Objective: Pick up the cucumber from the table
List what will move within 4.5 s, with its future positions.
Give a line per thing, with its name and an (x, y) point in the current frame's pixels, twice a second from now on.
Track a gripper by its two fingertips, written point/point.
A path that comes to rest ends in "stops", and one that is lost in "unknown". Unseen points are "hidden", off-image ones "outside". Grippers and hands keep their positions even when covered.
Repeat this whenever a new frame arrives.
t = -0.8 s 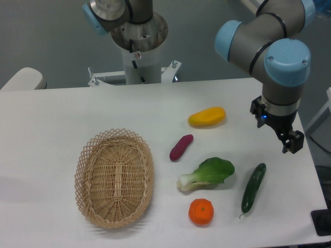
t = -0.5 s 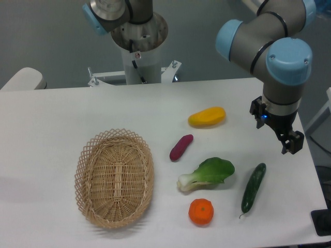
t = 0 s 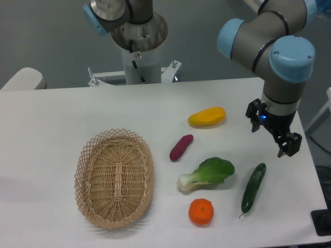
dark green cucumber: (253, 188) (253, 188) (253, 188) (253, 188) (253, 188) (253, 188) (253, 188) (257, 184) (256, 176) (230, 148)
gripper: (281, 154)/(257, 131) (266, 161)/(239, 142) (245, 173)/(217, 157) (258, 180)/(229, 169) (270, 201)/(241, 189) (266, 199)/(239, 185) (261, 197)/(240, 185) (256, 194)/(247, 189) (267, 184)/(258, 179) (229, 152)/(221, 146)

